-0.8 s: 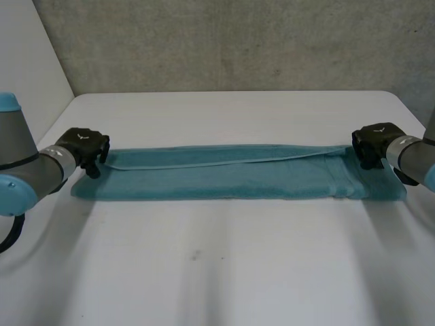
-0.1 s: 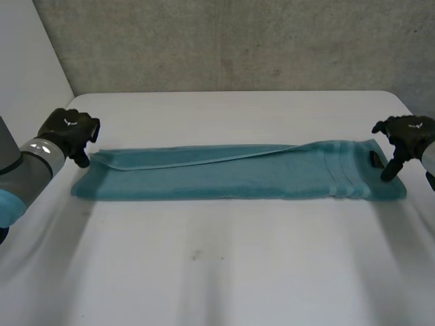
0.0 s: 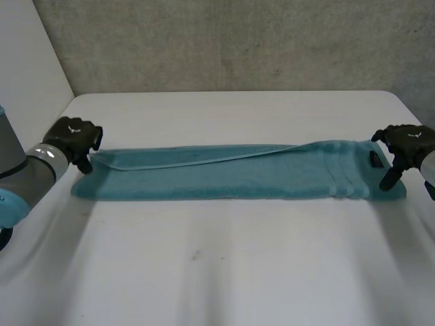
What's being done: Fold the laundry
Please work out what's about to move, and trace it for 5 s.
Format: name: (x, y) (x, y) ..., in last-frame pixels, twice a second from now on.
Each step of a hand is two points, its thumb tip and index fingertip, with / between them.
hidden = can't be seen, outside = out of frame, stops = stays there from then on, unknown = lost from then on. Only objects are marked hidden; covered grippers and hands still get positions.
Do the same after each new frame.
teal towel: (239, 172) (239, 172) (239, 172) (238, 169) (238, 169) (238, 169) (256, 172) (270, 177) (232, 179) stops
left robot hand: (88, 171)/(96, 149) (94, 171)/(109, 126) (84, 168)/(91, 150) (89, 164)/(101, 127) (95, 180)/(111, 130) (102, 191)/(117, 137) (104, 190)/(117, 135) (102, 189)/(115, 134) (114, 185)/(128, 129) (167, 172)/(184, 116) (146, 185)/(164, 136)
right robot hand: (383, 188)/(373, 139) (382, 198)/(373, 162) (383, 202)/(373, 164) (382, 207)/(368, 162) (385, 211)/(368, 164) (388, 201)/(373, 165) (380, 162)/(367, 137) (328, 140)/(313, 118) (190, 206)/(166, 174) (282, 193)/(265, 143) (303, 208)/(291, 176)

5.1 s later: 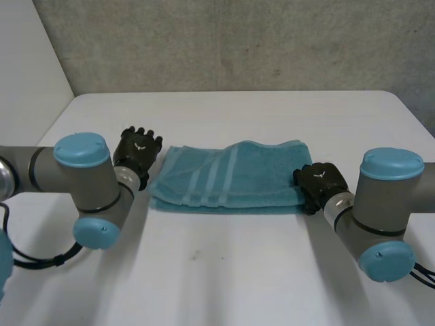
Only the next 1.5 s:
teal towel: (232, 179) (234, 178) (212, 179) (214, 180)
left robot hand: (142, 187)/(160, 141) (138, 170)/(154, 106) (142, 156)/(152, 91) (186, 182)/(197, 128)
right robot hand: (307, 211)/(296, 182) (289, 165)/(271, 136) (208, 179)/(187, 143) (248, 186)/(234, 139)

